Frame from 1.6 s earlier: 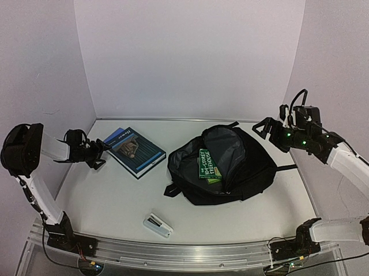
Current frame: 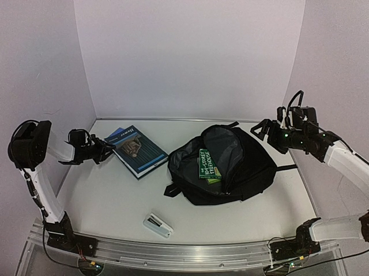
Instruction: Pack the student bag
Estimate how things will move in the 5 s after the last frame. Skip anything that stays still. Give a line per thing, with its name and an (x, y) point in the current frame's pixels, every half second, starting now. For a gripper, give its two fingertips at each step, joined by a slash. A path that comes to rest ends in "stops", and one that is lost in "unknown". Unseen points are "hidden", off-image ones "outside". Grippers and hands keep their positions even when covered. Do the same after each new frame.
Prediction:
teal Humor book: (137, 151) (146, 142) (156, 136) (181, 178) (189, 191) (188, 170) (200, 126) (200, 116) (194, 118) (187, 121) (159, 125)
left gripper: (116, 147)/(113, 152) (123, 132)/(121, 136) (131, 120)/(130, 121) (164, 149)/(163, 150) (178, 159)/(176, 160) (178, 148)/(175, 150) (160, 119)/(155, 126) (155, 113)/(151, 120) (156, 115)/(152, 120) (156, 118)/(153, 122) (135, 124)/(131, 128)
right gripper: (250, 131)/(259, 137) (242, 128)/(251, 135) (233, 125)/(242, 132) (211, 129)/(219, 135) (209, 157)/(212, 159) (211, 145)/(216, 145) (232, 116)/(235, 118) (235, 107)/(238, 110) (232, 105)/(235, 110) (229, 105)/(233, 110) (209, 130)/(214, 136)

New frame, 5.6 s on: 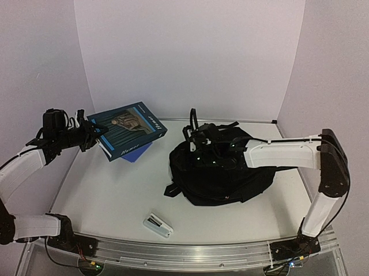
teal Humor book: (127, 130) (127, 131) (127, 134) (131, 138) (135, 141) (133, 141) (129, 141) (127, 141) stops
left gripper: (108, 129)/(105, 135) (109, 131)/(105, 137) (109, 133)/(105, 139) (112, 136)/(108, 142) (115, 138)/(111, 144) (114, 138)/(110, 144) (111, 138)/(107, 144) (109, 138)/(105, 144) (108, 139)/(105, 145) stops
right gripper: (182, 162)/(187, 167) (176, 167)/(181, 172) (174, 171)/(179, 176) (186, 159)/(191, 162) (202, 140)/(207, 143) (196, 148)/(201, 154) (182, 162)/(187, 169) (174, 170)/(180, 176) (171, 176)/(176, 180) (174, 179)/(178, 182) (179, 174)/(183, 176)

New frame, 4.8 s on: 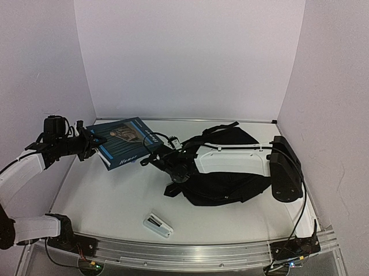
teal Humor book: (125, 143) (125, 143) (125, 146) (125, 146) (125, 146) (140, 152) (161, 156) (180, 156) (190, 157) (198, 157) (206, 157)
left gripper: (107, 140)/(103, 146) (107, 140)/(103, 146) (107, 143)/(103, 149) (107, 143)/(103, 149) (107, 143)/(103, 149) (119, 148)/(115, 154) (142, 151)/(138, 157) (162, 150)/(158, 156) (171, 149)/(166, 156) (177, 149)/(171, 157) (183, 149)/(176, 158)
right gripper: (176, 180)/(180, 182) (186, 161)/(189, 163) (180, 187)/(188, 196) (187, 196)/(193, 199) (190, 196)/(193, 197) (209, 158)/(211, 160) (212, 158)/(214, 160) (215, 160)/(217, 162) stops

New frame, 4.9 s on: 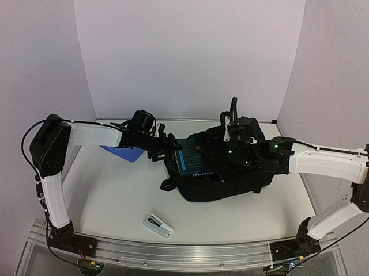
teal Humor book: (205, 157) (208, 157) (222, 155) (230, 154) (232, 155) (231, 159) hidden hidden hidden hidden hidden
left gripper: (183, 148)/(175, 158) (186, 155)/(180, 161) (199, 154)/(195, 159) (205, 153)/(200, 157) (190, 140)/(178, 148) (125, 132)/(113, 145) (99, 137)/(92, 151) (104, 140)/(100, 150) (106, 143)/(105, 148) (107, 141)/(105, 146) (108, 141)/(106, 144)
right gripper: (213, 160)/(216, 162) (213, 160)/(216, 162) (214, 160)/(216, 162) (215, 161)/(218, 163) (219, 163)/(221, 165) (216, 167)/(219, 171) (199, 151)/(210, 167) (196, 153)/(206, 168) (194, 152)/(203, 167) (191, 152)/(200, 167) (190, 151)/(199, 166)

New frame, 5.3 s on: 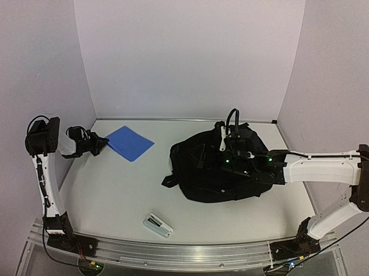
blue plastic-wrapped folder: (129, 143) (131, 135) (147, 138) (163, 142) (173, 149) (182, 155) (186, 169) (180, 190) (163, 170) (132, 132) (123, 141)
left gripper: (109, 140)/(108, 142) (112, 120)/(111, 122) (126, 116)/(125, 117) (139, 115)/(137, 117) (142, 119)/(141, 121) (145, 123)/(143, 126) (154, 136)/(152, 139) (170, 158)/(168, 160) (152, 142)/(150, 144) (115, 115)/(114, 117) (106, 127)/(105, 130)
right gripper: (190, 151)/(198, 166) (189, 148)/(197, 163) (187, 140)/(194, 152) (186, 139)/(191, 145) (191, 146)/(194, 149) (197, 154)/(200, 156) (200, 167)/(202, 168) (196, 185)/(198, 186) (195, 176)/(199, 179) (191, 161)/(199, 169) (177, 177)/(185, 188)

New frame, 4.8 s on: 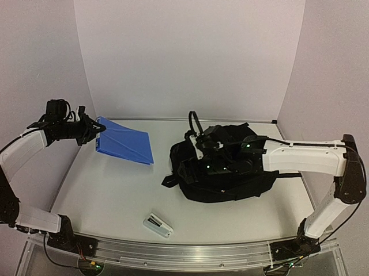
blue plastic-wrapped folder: (123, 141) (124, 141) (127, 139) (145, 141) (166, 143) (185, 146) (189, 150) (198, 154) (215, 155) (219, 156) (219, 157)
left gripper: (106, 127)/(105, 129) (106, 127)/(105, 130) (108, 126)/(107, 128) (124, 128)/(123, 130) (143, 131)/(142, 134) (161, 135)/(160, 137) (164, 139)/(163, 142) (173, 145)/(172, 147) (193, 147)/(190, 150) (197, 150)/(189, 159) (195, 151)/(185, 161)
right gripper: (179, 172)/(187, 183) (174, 186)/(181, 196) (187, 183)/(191, 186) (202, 175)/(204, 177) (216, 165)/(218, 167) (229, 156)/(232, 159) (234, 155)/(236, 158) (232, 155)/(234, 157) (228, 155)/(230, 158) stops

